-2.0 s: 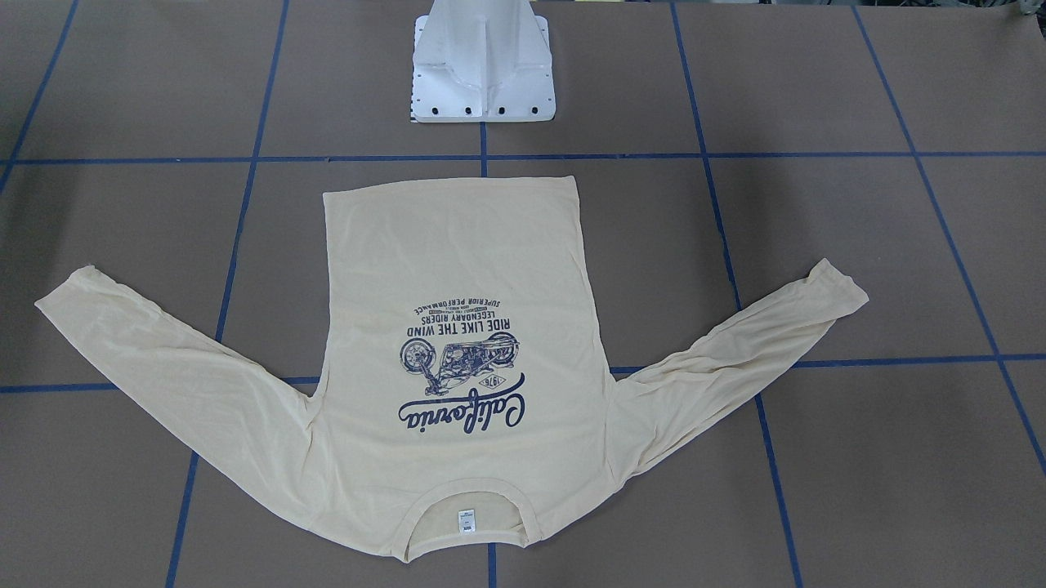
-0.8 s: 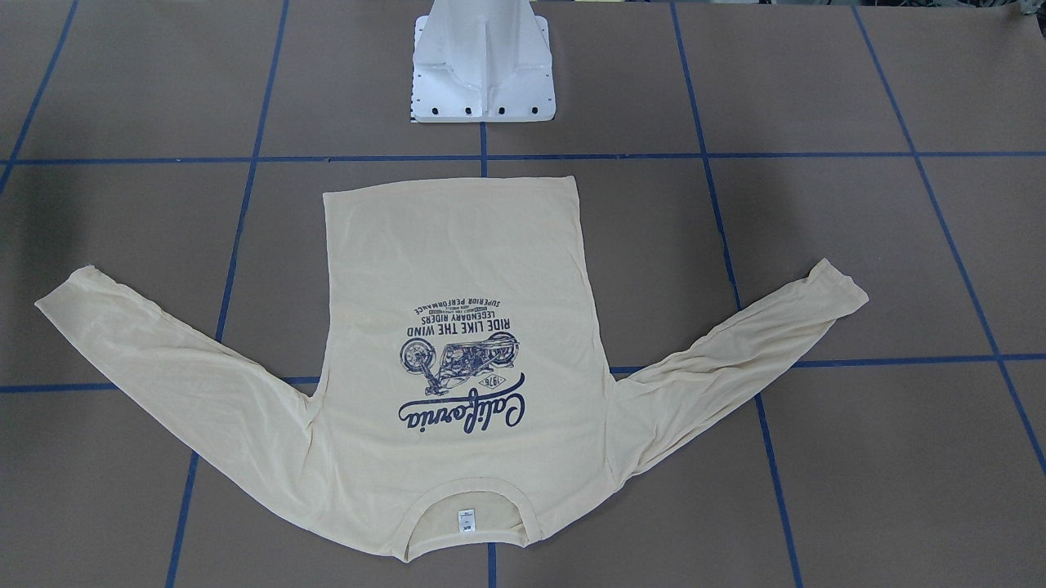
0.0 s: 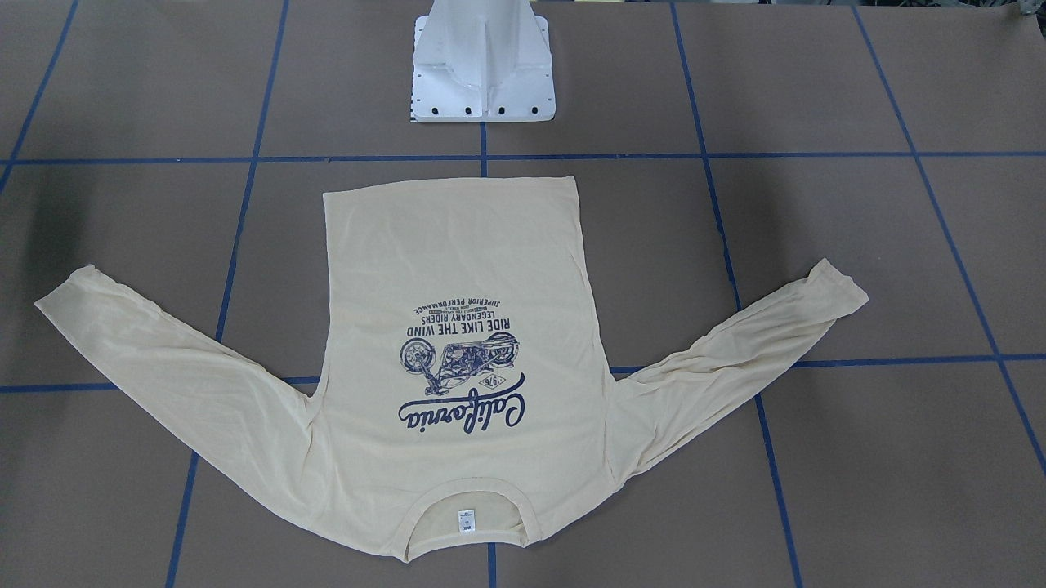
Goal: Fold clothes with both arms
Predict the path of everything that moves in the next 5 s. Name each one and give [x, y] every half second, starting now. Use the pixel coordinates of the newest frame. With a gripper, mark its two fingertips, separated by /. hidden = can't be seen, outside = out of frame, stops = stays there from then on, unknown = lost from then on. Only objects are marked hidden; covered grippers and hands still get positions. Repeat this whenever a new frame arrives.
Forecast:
cream long-sleeve shirt: [449, 369] [449, 369] [449, 369] [449, 369] [449, 369] [450, 369] [451, 369] [452, 369] [457, 371] [469, 374] [479, 373]
robot's right gripper: outside [58, 312]/outside [60, 296]/[1, 319] [71, 289]/[17, 311] [68, 292]/[29, 308] [65, 295]/[34, 307] [53, 304]/[52, 304] [71, 300]/[70, 301] [136, 309]/[135, 310] [246, 343]/[245, 343] [367, 365]/[366, 365]

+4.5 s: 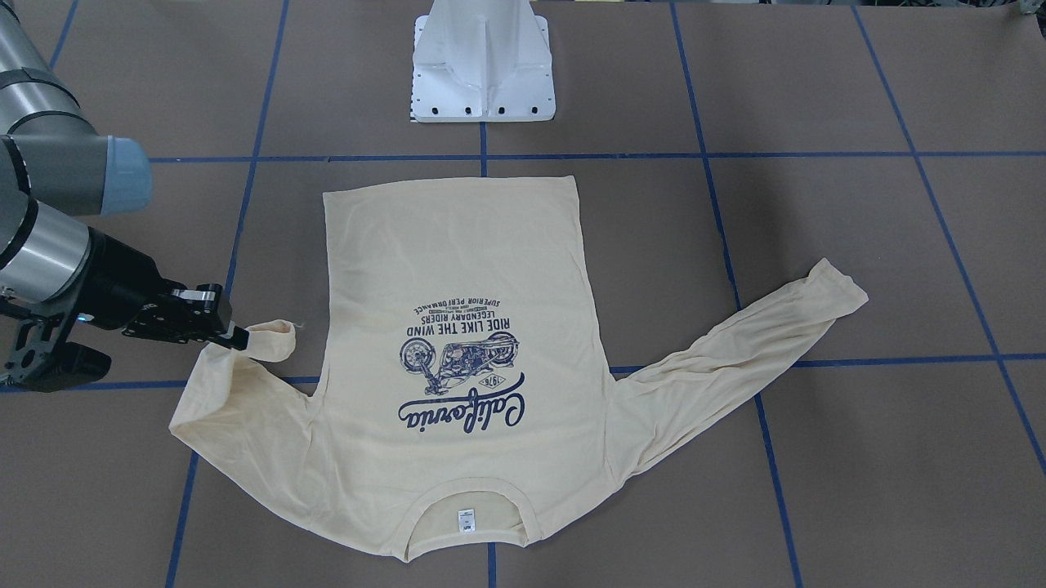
cream long-sleeve shirt: [469, 374] [479, 373] [488, 373] stops
robot's left gripper: outside outside outside outside outside outside outside outside/[1044, 280] [1026, 313]/[969, 301] [907, 310]/[858, 311] [874, 294]/[828, 301]
robot's right gripper: [242, 342]/[241, 342] [362, 364]/[361, 365] [496, 381]/[494, 381] [530, 402]/[529, 403] [552, 402]/[550, 402] [580, 401]/[566, 404] [606, 395]/[546, 408] [584, 389]/[514, 400] [506, 378]/[437, 386] [386, 349]/[313, 359] [283, 307]/[205, 322]

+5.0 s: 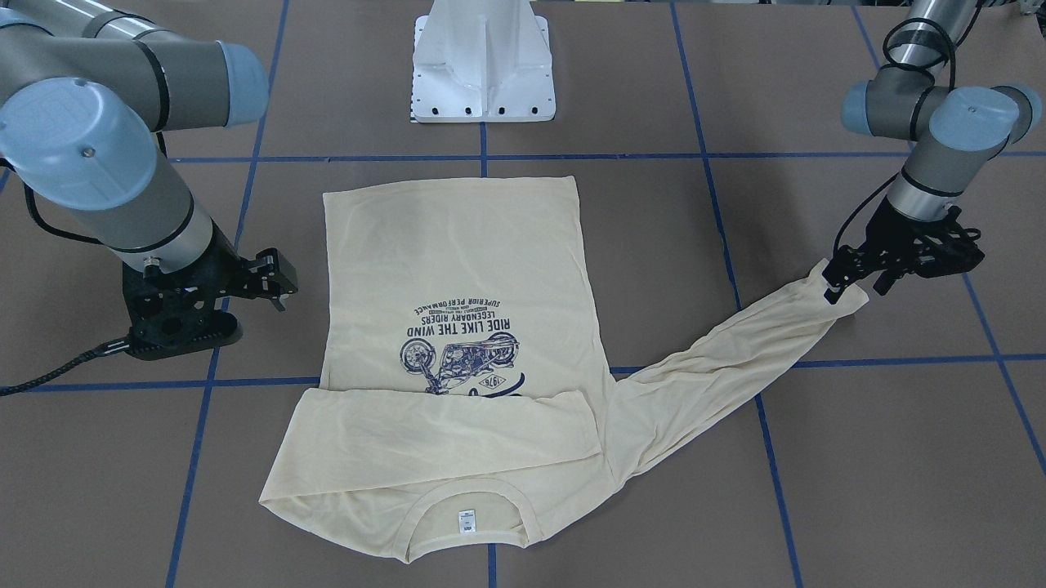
cream long-sleeve shirt: [495, 372] [495, 372] [495, 372] [495, 372] [495, 372] [493, 373] [490, 373] [487, 374] [476, 375] [467, 376] [458, 376]
robot's left gripper: [875, 294]/[828, 301] [876, 291]/[833, 298] [869, 293]/[833, 300] [867, 294]/[834, 300] [857, 298]/[841, 300] [846, 298]/[846, 299] [823, 292]/[823, 292] [774, 292]/[774, 292] [671, 295]/[671, 295] [504, 273]/[504, 273] [422, 327]/[422, 327]
robot's right gripper: [281, 305]/[203, 321] [262, 297]/[185, 312] [252, 287]/[175, 303] [247, 286]/[169, 301] [245, 287]/[167, 302] [240, 288]/[162, 303] [213, 292]/[133, 307] [170, 290]/[88, 308] [113, 276]/[30, 296] [74, 261]/outside [67, 259]/outside

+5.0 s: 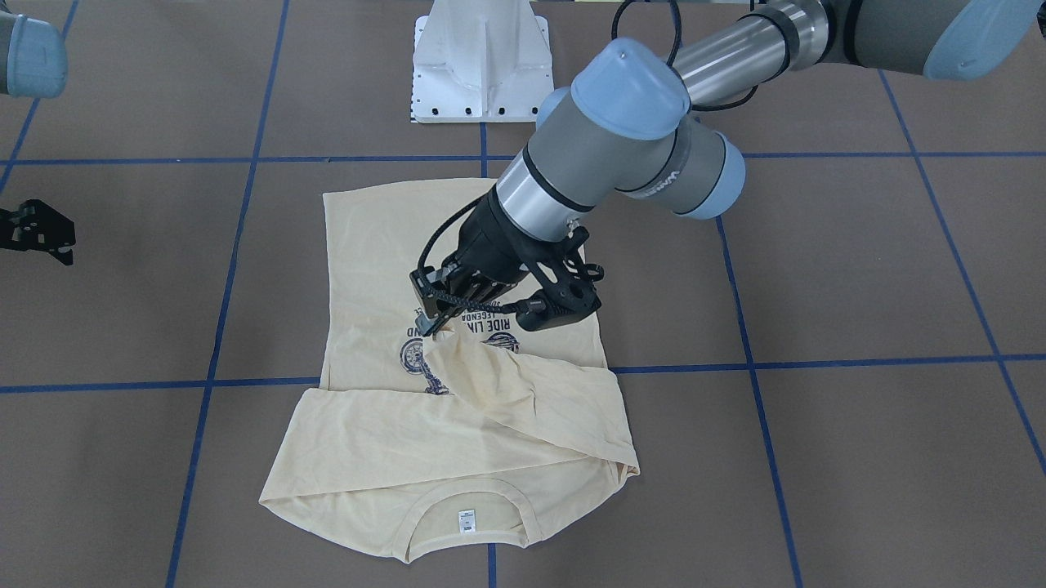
robot's left gripper: [423, 331]/[423, 331] [398, 368]/[398, 368] [360, 339]/[359, 339] [348, 321]/[321, 318] [385, 314]/[331, 305] [471, 279]/[418, 273] [534, 232]/[481, 223] [545, 223]/[493, 212] stops
robot's right gripper: [68, 259]/outside [69, 261]/outside [69, 261]/outside [79, 258]/outside [106, 244]/[31, 265] [159, 228]/[88, 248] [286, 221]/[225, 233] [350, 204]/[296, 211] [355, 201]/[302, 207] [357, 198]/[307, 203] [356, 195]/[312, 200]

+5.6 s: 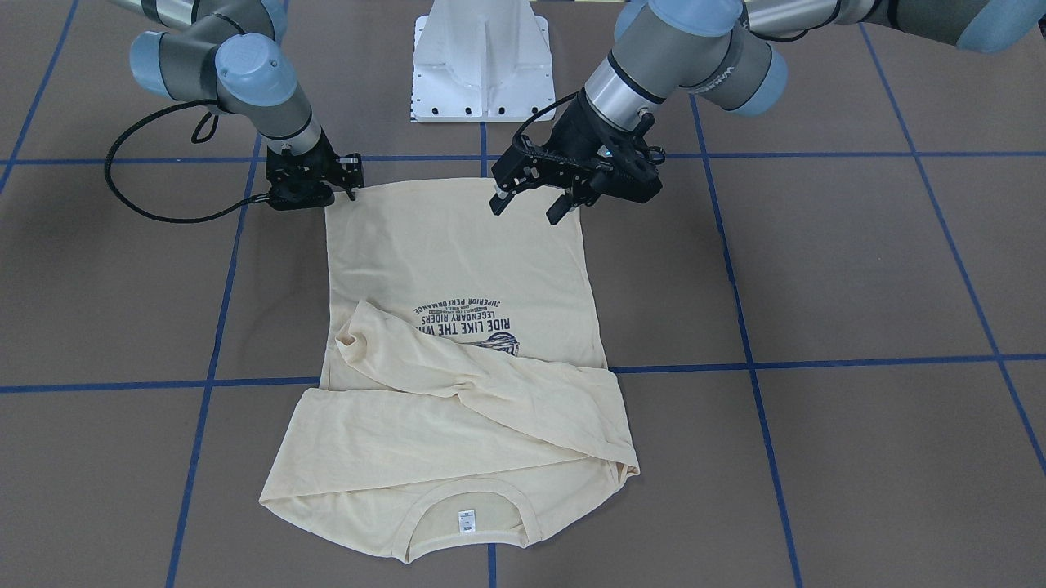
robot's left gripper: [546, 223]/[494, 213] [546, 223]/[494, 213] [550, 224]/[498, 215] [553, 225]/[502, 217] [566, 223]/[517, 217] [572, 204]/[525, 206] [585, 193]/[538, 200] [581, 183]/[539, 190] [574, 186]/[546, 191] stops
robot's right gripper: [353, 196]/[314, 201] [349, 196]/[321, 198] [343, 194]/[332, 195] [341, 190]/[340, 190] [349, 189]/[348, 189] stops

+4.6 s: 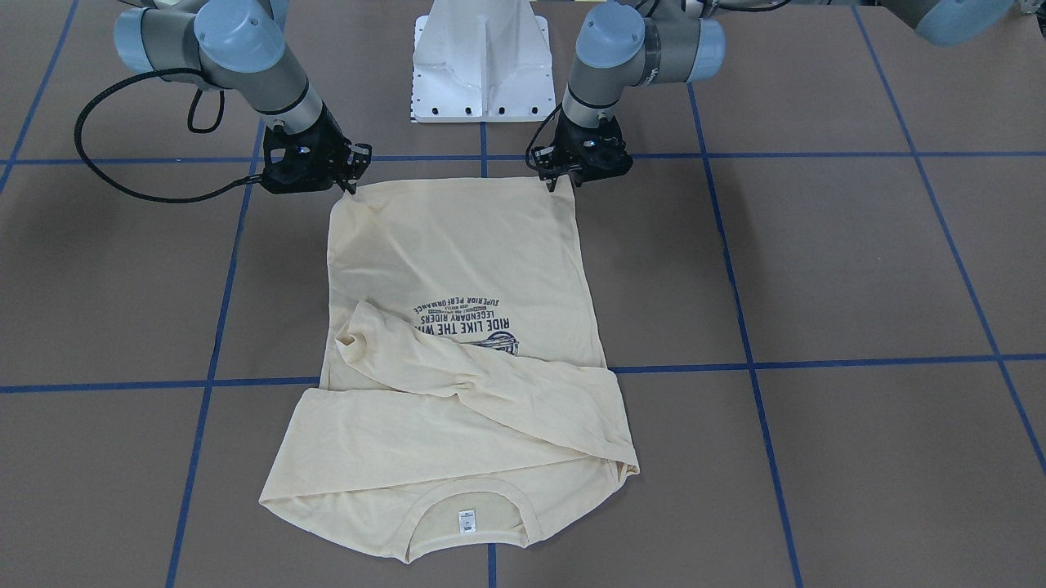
cream long-sleeve shirt: [458, 376] [458, 376] [458, 363] [459, 350] [459, 336] [458, 323] [458, 330] [458, 353] [458, 375] [458, 383] [458, 384]
robot's left gripper: [573, 185]/[548, 190] [566, 184]/[552, 186] [557, 181]/[556, 182] [559, 157]/[558, 157] [555, 126]/[554, 126] [550, 113]/[549, 113] [572, 142]/[571, 142] [616, 185]/[615, 185] [617, 244]/[616, 244] [631, 308]/[630, 308] [616, 373]/[615, 373]
robot's right gripper: [352, 190]/[352, 190] [350, 192]/[349, 192] [349, 193]/[348, 193] [347, 176]/[346, 176] [351, 129]/[350, 129] [349, 119]/[348, 119] [336, 166]/[335, 166] [326, 229]/[325, 229] [306, 278]/[305, 278] [317, 335]/[316, 335] [322, 385]/[321, 385]

